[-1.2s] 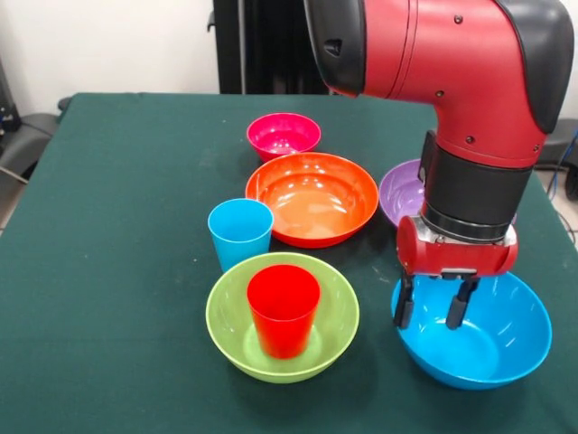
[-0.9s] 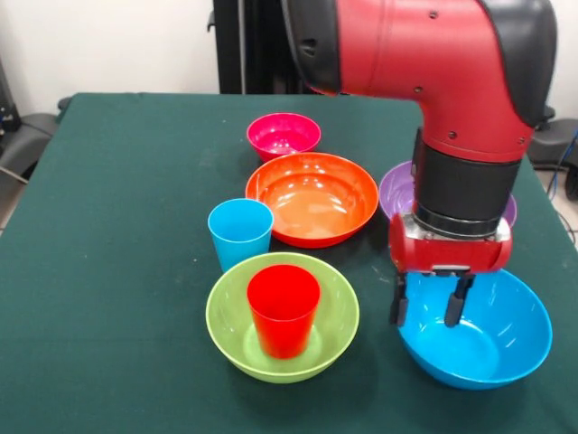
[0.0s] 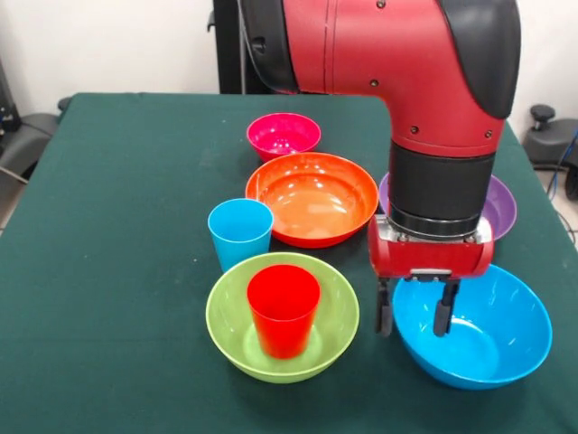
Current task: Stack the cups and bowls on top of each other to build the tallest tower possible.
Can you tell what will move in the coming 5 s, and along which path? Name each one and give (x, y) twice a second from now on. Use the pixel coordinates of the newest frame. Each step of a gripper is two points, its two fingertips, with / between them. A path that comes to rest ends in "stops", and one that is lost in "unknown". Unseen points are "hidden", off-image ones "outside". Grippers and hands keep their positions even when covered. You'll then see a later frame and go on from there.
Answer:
blue bowl: (471, 326) (480, 324) (496, 326) (529, 350) (568, 389) (576, 384) (576, 331) (568, 281) (545, 261) (515, 256) (470, 250)
gripper: (439, 336)/(396, 335) (452, 347)/(411, 348) (469, 363)/(429, 364) (490, 389)/(450, 391) (502, 405)/(501, 405) (526, 406)/(526, 406) (519, 352)/(519, 352) (499, 299)/(499, 299) (482, 284)/(482, 284) (448, 282)/(448, 282) (397, 272)/(397, 272)

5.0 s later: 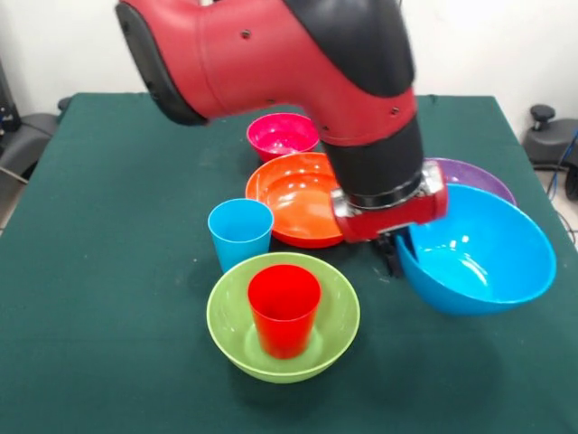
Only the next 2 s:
blue bowl: (476, 250) (425, 246) (404, 222) (401, 203) (403, 207)
gripper: (414, 275)/(414, 275) (365, 274)/(365, 274) (343, 254)/(343, 254) (339, 230)/(339, 230) (345, 234)/(345, 234)

